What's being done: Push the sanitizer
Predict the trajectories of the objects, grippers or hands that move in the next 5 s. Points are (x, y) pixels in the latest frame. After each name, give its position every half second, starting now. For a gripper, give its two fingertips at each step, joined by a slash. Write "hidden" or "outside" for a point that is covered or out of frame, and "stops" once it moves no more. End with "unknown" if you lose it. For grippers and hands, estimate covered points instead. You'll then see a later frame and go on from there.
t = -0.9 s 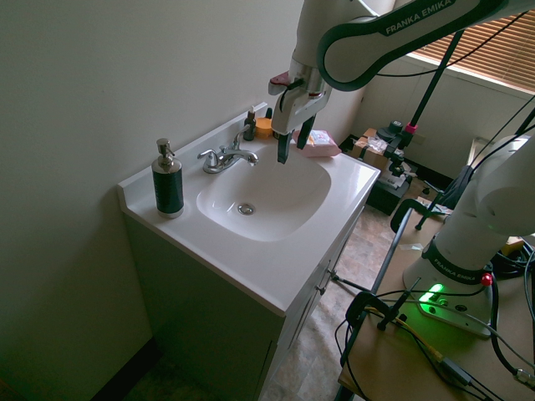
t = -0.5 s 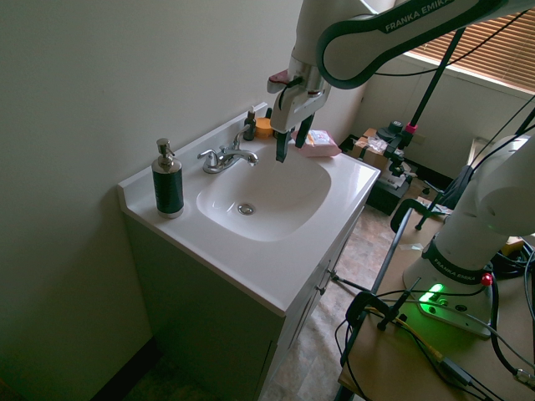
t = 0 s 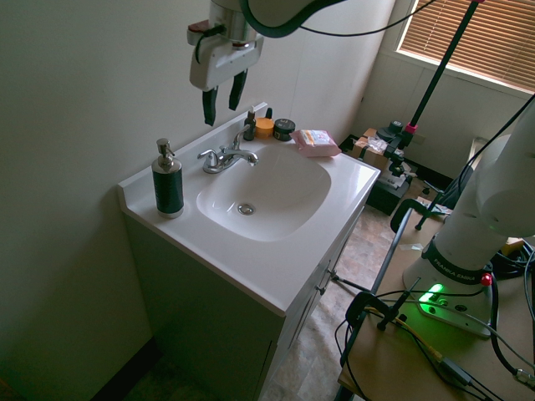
robot gripper: (210, 124)/(232, 109) (175, 117)/(193, 105) (168, 123)/(178, 116) (170, 135)/(173, 133) (169, 144)/(172, 143) (166, 144)/(169, 143) (163, 144)/(166, 143) (163, 147)/(166, 146) (171, 139)/(174, 137) (213, 128)/(218, 125) (250, 145)/(259, 139)

